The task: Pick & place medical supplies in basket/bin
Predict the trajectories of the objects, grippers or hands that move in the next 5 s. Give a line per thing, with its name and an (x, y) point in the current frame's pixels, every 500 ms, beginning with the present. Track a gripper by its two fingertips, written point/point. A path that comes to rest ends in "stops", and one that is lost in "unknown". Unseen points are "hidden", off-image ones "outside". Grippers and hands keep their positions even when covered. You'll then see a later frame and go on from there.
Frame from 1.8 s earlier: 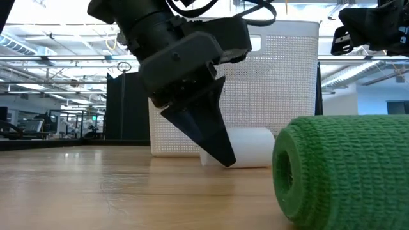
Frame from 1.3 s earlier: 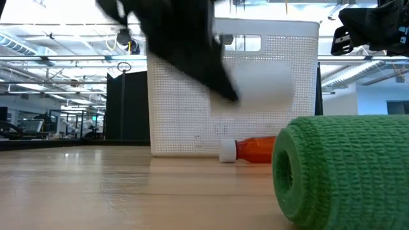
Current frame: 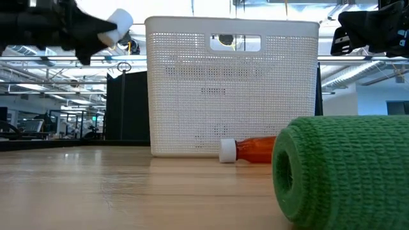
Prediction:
robot's left gripper: (122, 35)/(118, 24) outside (241, 69)/(246, 64) (242, 119)/(247, 116) (241, 91)/(250, 80) (163, 9)/(161, 4) (119, 28)/(119, 28) (112, 50)/(112, 50) stops
robot's right gripper: (341, 19)/(341, 19) (341, 15)/(341, 15) (340, 19)/(340, 19) (340, 25)/(340, 25) (340, 24)/(340, 24) (340, 23)/(340, 23) (340, 22)/(340, 22) (340, 24)/(340, 24) outside outside outside

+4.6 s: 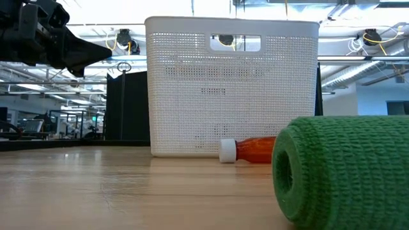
robot's right gripper: outside outside outside/(372, 70) outside outside outside outside outside outside (216, 64)/(217, 65) (221, 113)/(221, 112)

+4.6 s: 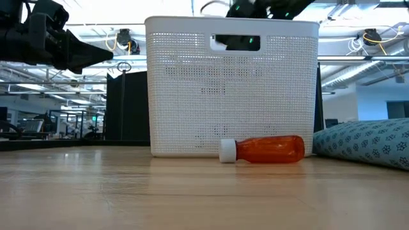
robot's left gripper: (115, 53)/(114, 53) (114, 58)/(114, 58) (114, 58)/(114, 58) (114, 58)/(114, 57) (114, 58)/(114, 57) (114, 58)/(114, 58) (118, 32)/(117, 31) outside (249, 27)/(258, 24) (269, 81)/(294, 78) (268, 125)/(291, 134)
robot's right gripper: (215, 78)/(215, 78) (223, 114)/(222, 114) (223, 88)/(224, 90) outside outside outside (347, 15)/(347, 15) (353, 9)/(353, 9) (353, 10)/(353, 10) (352, 13)/(352, 13) (351, 15)/(351, 15)

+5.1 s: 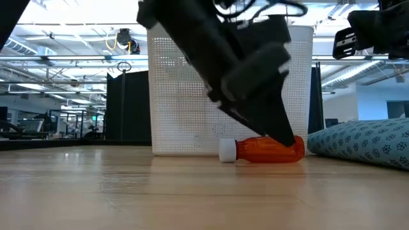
orange medicine bottle with white cap: (263, 149) (264, 150) (274, 116) hidden hidden (121, 13) (157, 25) (220, 42) hidden hidden hidden
robot's left gripper: (268, 132)/(292, 144) (274, 148)/(292, 158) (286, 142)/(292, 145) outside outside (125, 15)/(120, 6) outside (233, 63)/(237, 58) (235, 120)/(240, 117) (229, 65)/(234, 56) (157, 4)/(157, 3)

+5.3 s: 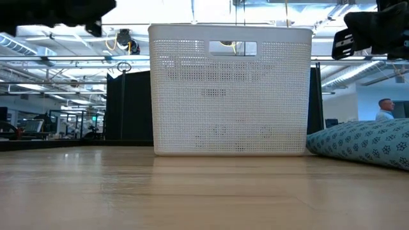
robot's left gripper: (117, 2)/(117, 2) (97, 21)/(97, 21) (100, 41)/(100, 41) (102, 46)/(101, 46) stops

